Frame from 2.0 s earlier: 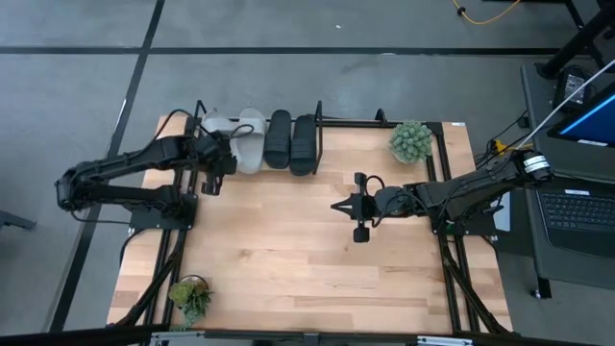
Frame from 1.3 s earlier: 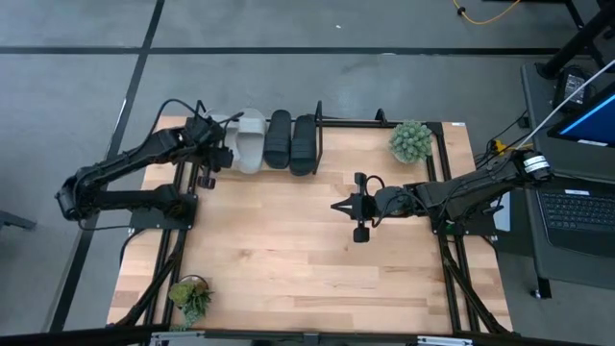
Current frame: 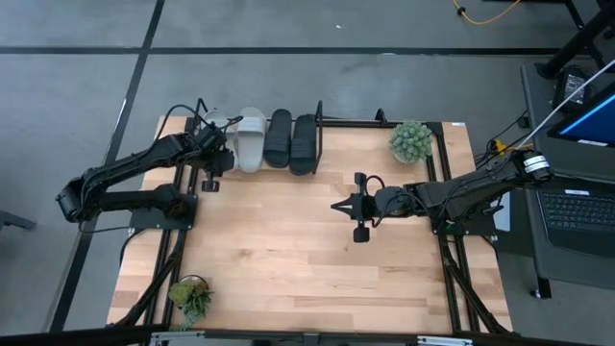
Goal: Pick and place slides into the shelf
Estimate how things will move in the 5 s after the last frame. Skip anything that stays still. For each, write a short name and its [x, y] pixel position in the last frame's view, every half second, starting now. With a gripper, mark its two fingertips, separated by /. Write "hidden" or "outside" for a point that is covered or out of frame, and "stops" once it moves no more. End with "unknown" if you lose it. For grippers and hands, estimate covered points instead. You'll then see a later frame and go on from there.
robot's left gripper: [227, 165]/[227, 169] [227, 165]/[227, 169] [227, 163]/[227, 171] [233, 156]/[233, 167] [234, 149]/[235, 160] [235, 144]/[237, 155] [226, 137]/[230, 147] [222, 136]/[225, 147] [220, 129]/[223, 139] stops

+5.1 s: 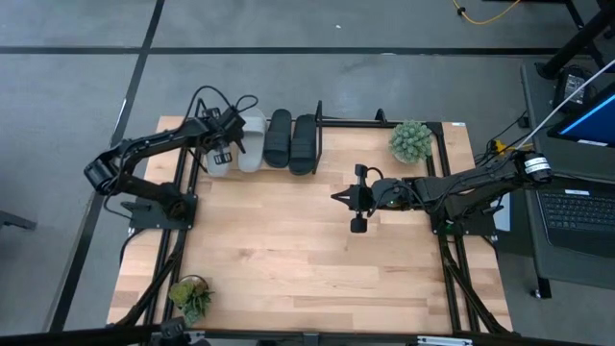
robot's left gripper: [220, 132]/[221, 136] [223, 134]/[223, 134] [226, 132]/[226, 132] [226, 131]/[226, 133] [228, 130]/[229, 137] [228, 128]/[229, 135] [239, 122]/[240, 125] [254, 141]/[254, 141] [258, 170]/[258, 170] [244, 177]/[244, 177] [245, 191]/[245, 191]
robot's right gripper: [332, 197]/[332, 197] [332, 197]/[332, 197] [332, 197]/[332, 197] [332, 197]/[332, 197] [332, 197]/[332, 197] [332, 197]/[332, 197] [329, 190]/[329, 189] [338, 175]/[338, 175] [368, 187]/[368, 187] [374, 196]/[374, 196] [382, 201]/[382, 201]

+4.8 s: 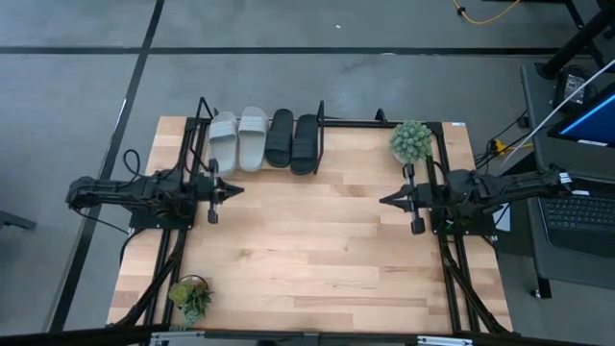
robot's left gripper: [244, 189]/[244, 189] [247, 187]/[247, 187] [245, 175]/[245, 175] stops

